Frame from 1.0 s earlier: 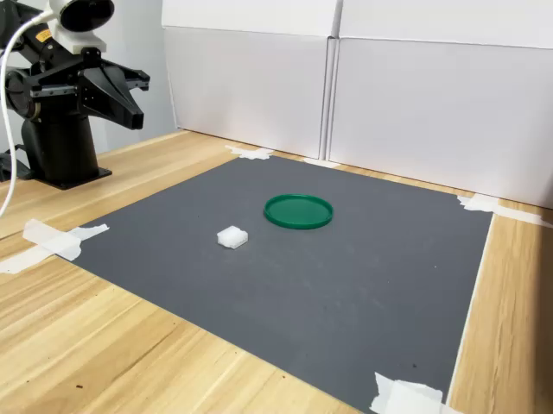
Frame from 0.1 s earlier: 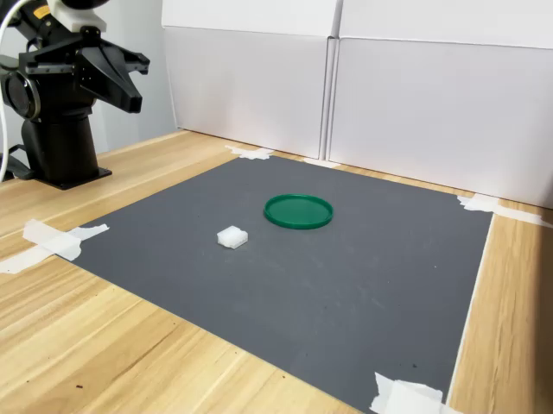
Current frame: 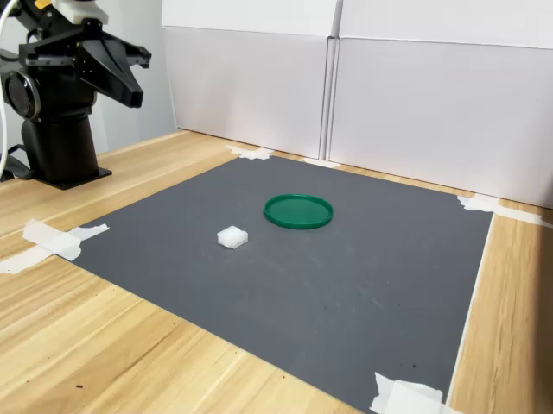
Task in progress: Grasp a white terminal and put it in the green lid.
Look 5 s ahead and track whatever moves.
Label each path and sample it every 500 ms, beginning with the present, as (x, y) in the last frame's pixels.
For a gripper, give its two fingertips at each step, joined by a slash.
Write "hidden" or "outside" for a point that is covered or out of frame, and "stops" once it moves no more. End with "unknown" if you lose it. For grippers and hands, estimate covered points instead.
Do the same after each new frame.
black robot gripper: (134, 100)/(139, 99) (145, 74)/(150, 72) (173, 94)/(178, 92) (193, 120)/(198, 118) (207, 136)/(211, 136) (210, 151)/(214, 152) (212, 170)/(223, 176) (212, 192)/(235, 205) (214, 208)/(238, 222) (216, 221)/(239, 236) (220, 225)/(243, 240)

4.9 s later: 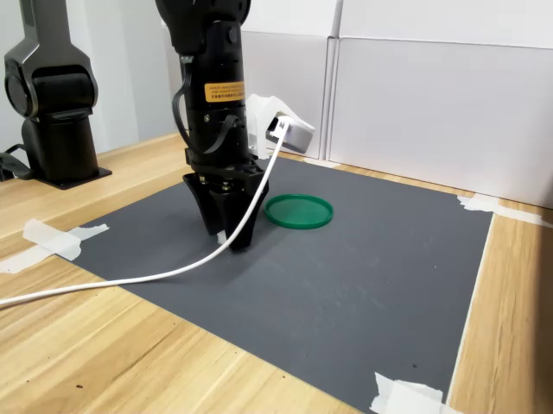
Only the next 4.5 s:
white terminal block: (232, 237) (248, 199) (263, 161) (278, 139) (287, 180) (292, 203) stops
black robot gripper: (217, 232)/(240, 248) (234, 198)/(255, 209) (252, 163)/(270, 171) (268, 143)/(284, 148) (278, 181)/(293, 188) (279, 194)/(302, 207) (297, 155)/(320, 163) (294, 52)/(306, 53) (228, 1)/(234, 1) (153, 2)/(159, 2)

